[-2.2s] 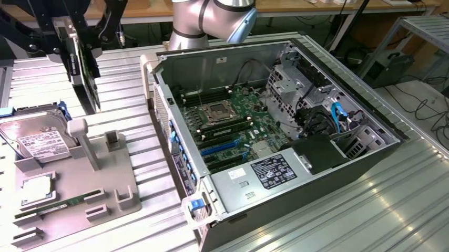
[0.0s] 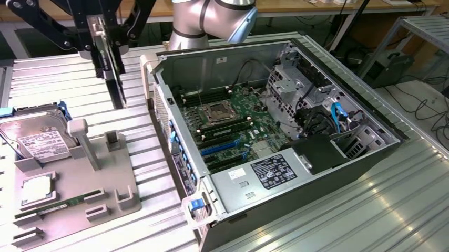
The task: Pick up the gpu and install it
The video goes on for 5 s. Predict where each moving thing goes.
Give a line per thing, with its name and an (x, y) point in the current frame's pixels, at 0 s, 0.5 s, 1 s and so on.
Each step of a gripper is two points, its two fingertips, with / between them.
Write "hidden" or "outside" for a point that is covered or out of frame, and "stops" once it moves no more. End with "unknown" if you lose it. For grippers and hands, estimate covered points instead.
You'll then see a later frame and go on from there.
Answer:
graphics card with fan: (112, 67) (115, 67) (118, 66) (121, 66) (125, 65) (130, 65) (134, 64) (139, 63) (144, 62) (149, 62) (152, 61)
gripper: (119, 72)/(104, 75) (121, 71)/(107, 74) (124, 71)/(110, 74) (127, 71)/(113, 73) (131, 70)/(116, 73) (134, 70)/(119, 72) (137, 69)/(124, 72) (143, 68)/(129, 71) (148, 67)/(135, 70) (151, 67)/(138, 70) (154, 67)/(140, 69)

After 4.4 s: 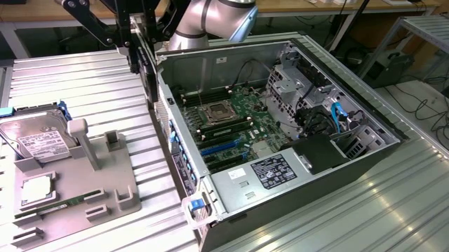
graphics card with fan: (149, 62) (152, 61) (154, 61) (158, 61) (161, 60) (164, 60) (168, 59) (170, 59) (173, 58) (177, 58) (180, 57)
gripper: (151, 67)/(137, 70) (153, 67)/(140, 70) (156, 67)/(143, 69) (159, 66)/(146, 69) (162, 66)/(149, 68) (165, 66)/(152, 68) (168, 65)/(155, 68) (170, 65)/(158, 67) (173, 65)/(161, 67) (176, 64)/(164, 67) (179, 64)/(167, 66)

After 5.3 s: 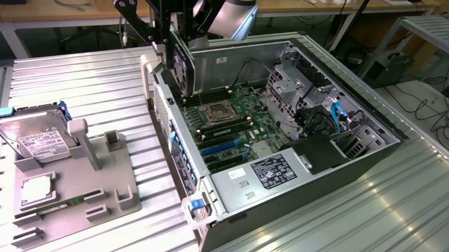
graphics card with fan: (182, 57) (190, 56) (195, 55) (199, 55) (202, 54) (206, 53) (210, 52) (215, 52) (224, 50) (230, 49) (236, 48)
gripper: (183, 63)/(171, 66) (190, 62)/(178, 64) (195, 61)/(183, 64) (198, 61)/(186, 63) (201, 61)/(190, 63) (204, 60)/(193, 62) (208, 60)/(197, 62) (214, 59)/(203, 61) (220, 58)/(209, 60) (229, 57)/(219, 59) (234, 56)/(224, 58)

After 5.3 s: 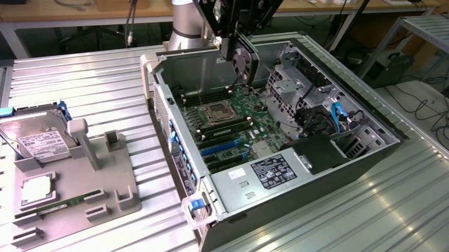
graphics card with fan: (240, 48) (245, 47) (250, 46) (254, 46) (258, 45) (261, 45) (265, 45) (269, 44) (273, 44) stops
gripper: (237, 56)/(227, 57) (243, 55)/(233, 57) (247, 54)/(238, 56) (251, 54)/(242, 55) (257, 53)/(247, 55) (260, 52)/(251, 54) (265, 52)/(256, 54) (269, 51)/(261, 53) (273, 51)/(264, 52) (276, 50)/(267, 52) (278, 50)/(269, 52)

